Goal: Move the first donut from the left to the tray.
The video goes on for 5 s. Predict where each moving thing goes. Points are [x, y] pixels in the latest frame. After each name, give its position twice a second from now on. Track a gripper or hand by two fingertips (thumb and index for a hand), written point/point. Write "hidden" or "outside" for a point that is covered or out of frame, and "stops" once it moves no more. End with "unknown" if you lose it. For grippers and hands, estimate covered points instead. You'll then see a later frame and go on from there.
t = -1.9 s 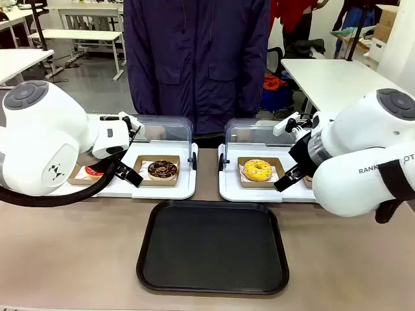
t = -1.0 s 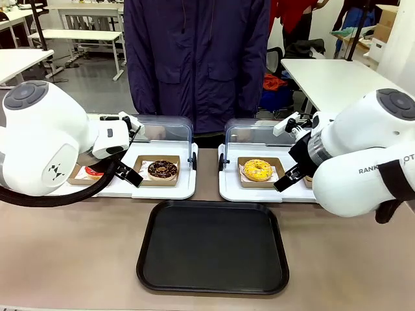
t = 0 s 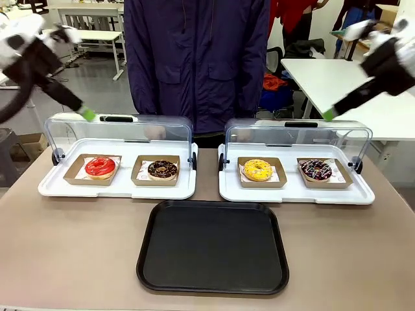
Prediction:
robot's left gripper: [97, 121]/[85, 112] [45, 118]/[48, 107] [19, 121]/[29, 110] [17, 121]/[28, 110] stops
robot's right gripper: [346, 109]/[324, 119] outside/[409, 118] outside outside stops

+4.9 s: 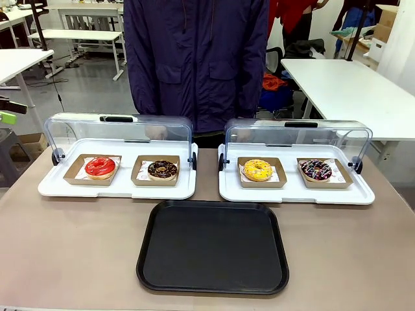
hand on the left: [164, 142]/[158, 148] [164, 142]/[158, 148] [142, 119]/[137, 128] [114, 89]/[111, 103] [92, 83]/[89, 100] [84, 100]/[81, 118] stops
hand on the right: [237, 143]/[241, 150] [237, 143]/[241, 150] [237, 143]/[241, 150] [237, 143]/[242, 150] [237, 143]/[242, 149] [233, 140]/[238, 147] [225, 134]/[229, 143] [225, 135]/[229, 144] [236, 142]/[240, 148] [242, 143]/[246, 150] [242, 143]/[246, 150]
robot's left gripper: [16, 122]/[26, 111] [16, 122]/[26, 111] [16, 122]/[26, 111] [16, 122]/[26, 111] [16, 122]/[26, 111] [16, 122]/[26, 111] [16, 122]/[26, 111] [18, 128]/[27, 114] [44, 150]/[48, 131] [56, 177]/[63, 158] [63, 180]/[70, 160]

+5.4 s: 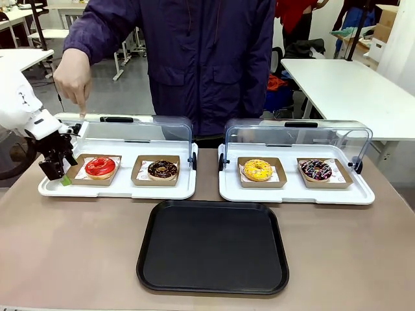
red donut in paper box: [93, 169] [93, 170] [93, 170] [93, 170] [92, 166] [92, 165] [97, 165] [112, 163] [136, 165] [162, 174] [193, 206]
hand on the left: [86, 99]/[82, 118] [86, 99]/[82, 118] [86, 99]/[82, 118] [86, 99]/[82, 118] [86, 99]/[82, 118] [87, 99]/[82, 118] [104, 107]/[98, 122] [154, 136]/[148, 143] [159, 139]/[154, 146] [163, 142]/[158, 148] [163, 142]/[158, 148]
robot's left gripper: [67, 184]/[75, 165] [67, 188]/[76, 169] [71, 190]/[78, 178] [71, 188]/[77, 178] [74, 182]/[74, 182] [74, 182]/[74, 181] [74, 179]/[74, 179] [90, 179]/[91, 179] [111, 175]/[111, 175] [142, 192]/[142, 191] [173, 227]/[173, 226]

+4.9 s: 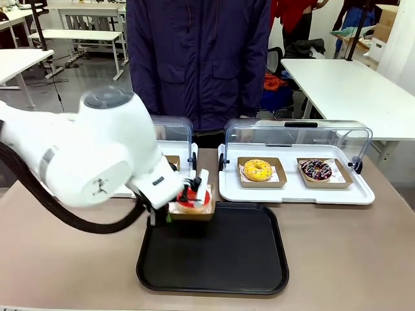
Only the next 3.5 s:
red donut in paper box: [189, 201] [206, 224] stops
robot's left gripper: [167, 219]/[167, 218] [188, 249]/[188, 248] [191, 250]/[192, 249] [191, 252]/[192, 247] [203, 259]/[204, 244] [188, 241]/[192, 206] [145, 213]/[153, 178] [150, 221]/[160, 185]

